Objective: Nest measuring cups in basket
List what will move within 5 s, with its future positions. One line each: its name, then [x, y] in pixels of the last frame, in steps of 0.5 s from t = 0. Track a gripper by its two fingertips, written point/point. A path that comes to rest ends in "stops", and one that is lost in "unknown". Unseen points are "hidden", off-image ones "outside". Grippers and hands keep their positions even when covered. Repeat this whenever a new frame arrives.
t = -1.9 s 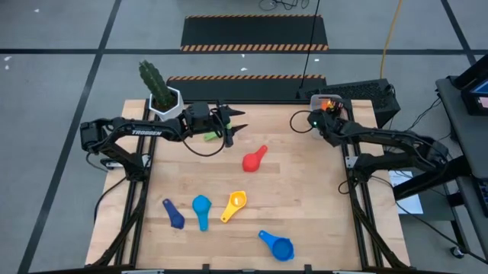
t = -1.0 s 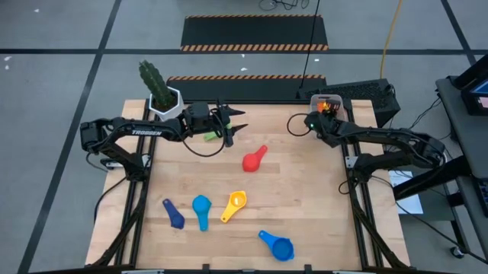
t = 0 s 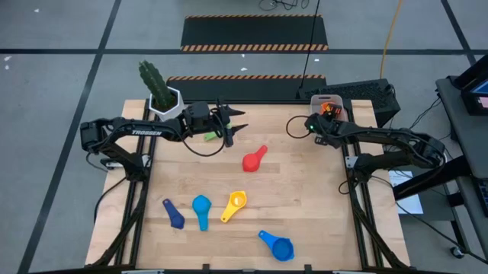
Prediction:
robot's left gripper: [245, 114]/[247, 125] [244, 113]/[247, 124] [244, 113]/[247, 124] [244, 113]/[247, 124] [245, 117]/[247, 127] [255, 146]/[254, 158] [259, 177]/[257, 190] [272, 207]/[269, 220] [271, 227]/[266, 243] stops
robot's right gripper: [323, 120]/[326, 113] [320, 123]/[324, 114] [318, 126]/[323, 118] [317, 123]/[323, 114] [299, 133]/[305, 124] [289, 149]/[293, 139] [288, 152]/[291, 141] [285, 160]/[287, 149] [287, 168]/[289, 157] [287, 173]/[289, 162] [288, 175]/[289, 163]

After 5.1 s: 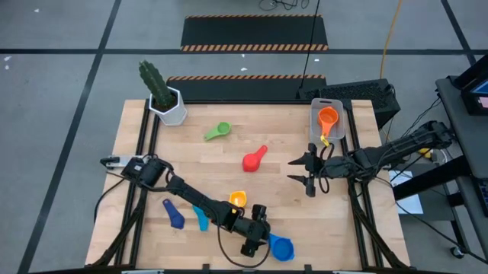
large blue measuring cup: [278, 247] [282, 243] [285, 242] [288, 241] [294, 233] [291, 188] hidden hidden [295, 177] [293, 179] [290, 179]
robot's left gripper: [269, 226]/[265, 242] [271, 225]/[268, 236] [272, 224]/[271, 230] [276, 228]/[275, 231] [279, 216]/[279, 217] [272, 176]/[273, 177] [273, 173]/[273, 173] [274, 173]/[274, 173] [268, 163]/[270, 175] [270, 165]/[272, 174] [276, 180]/[277, 190]
robot's right gripper: [288, 176]/[289, 164] [289, 179]/[289, 167] [289, 179]/[289, 167] [289, 179]/[289, 167] [289, 179]/[290, 167] [287, 173]/[289, 162] [277, 177]/[279, 167] [278, 171]/[278, 171] [287, 166]/[287, 166] [281, 168]/[281, 168] [283, 167]/[283, 167]

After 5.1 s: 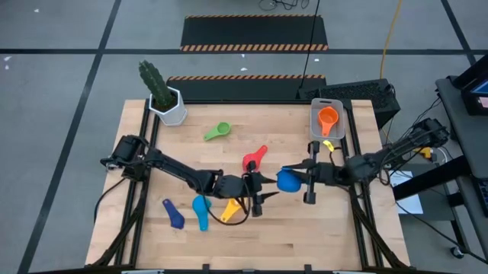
large blue measuring cup: [289, 180] [289, 182] [288, 184] [288, 186] [282, 181] [277, 176] [270, 169] [260, 164] [258, 167] [256, 168] [255, 171]
robot's left gripper: [277, 183]/[278, 193] [281, 181]/[283, 197] [282, 178]/[284, 194] [284, 178]/[286, 192] [286, 187]/[286, 189] [284, 183]/[284, 184] [263, 165]/[263, 165] [252, 159]/[252, 159] [248, 162]/[248, 162] stops
robot's right gripper: [284, 167]/[284, 167] [295, 172]/[295, 172] [291, 172]/[291, 172] [290, 172]/[290, 172] [289, 171]/[289, 171] [287, 170]/[287, 165] [290, 166]/[297, 153] [287, 169]/[295, 158] [273, 174]/[279, 166] [258, 190]/[260, 179] [268, 196]/[271, 185]

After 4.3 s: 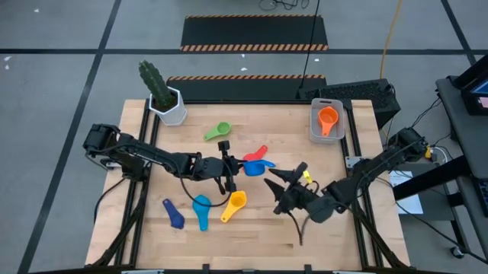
large blue measuring cup: [256, 167] [256, 170] [255, 173] [255, 175] [256, 174] [273, 162] [307, 133] [318, 125] [329, 117] stops
robot's left gripper: [247, 162]/[247, 162] [246, 162]/[246, 162] [245, 166]/[245, 166] [245, 167]/[245, 167] [244, 165]/[244, 167] [235, 152]/[236, 157] [230, 147]/[231, 153] [232, 147]/[234, 152] stops
robot's right gripper: [266, 178]/[270, 169] [258, 208]/[258, 195] [269, 190]/[273, 179] [268, 181]/[270, 174] [269, 176]/[269, 176] [283, 160]/[283, 160] [317, 128]/[317, 128] [335, 116]/[335, 116] [330, 112]/[330, 112] [329, 112]/[329, 112] [325, 122]/[327, 117]

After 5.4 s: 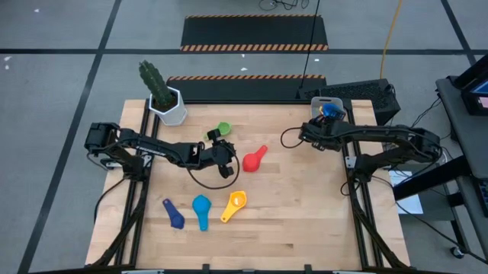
robot's left gripper: [233, 144]/[235, 150] [233, 145]/[235, 150] [233, 145]/[235, 150] [235, 143]/[236, 148] [238, 142]/[240, 148] [238, 141]/[240, 147] [238, 141]/[240, 147] [239, 142]/[241, 148] [244, 144]/[246, 150] [249, 166]/[250, 172] [240, 183]/[239, 190]
robot's right gripper: [326, 124]/[329, 119] [333, 128]/[335, 122] [336, 128]/[339, 122] [324, 121]/[330, 117] [318, 129]/[320, 127] [326, 126]/[326, 126] [330, 128]/[330, 128] [323, 122]/[323, 122] [288, 136]/[288, 136] [271, 169]/[271, 169] [267, 176]/[267, 176]

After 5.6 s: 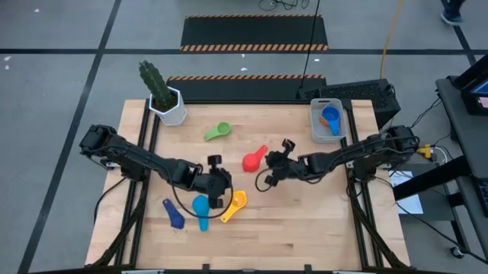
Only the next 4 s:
robot's left gripper: [230, 177]/[231, 183] [236, 164]/[237, 170] [247, 163]/[247, 169] [251, 160]/[252, 166] [252, 159]/[252, 164] [248, 162]/[248, 168] stops
robot's right gripper: [265, 156]/[266, 156] [265, 150]/[267, 147] [265, 143]/[270, 138] [267, 142]/[270, 137] [266, 143]/[270, 139] [265, 151]/[269, 146] stops

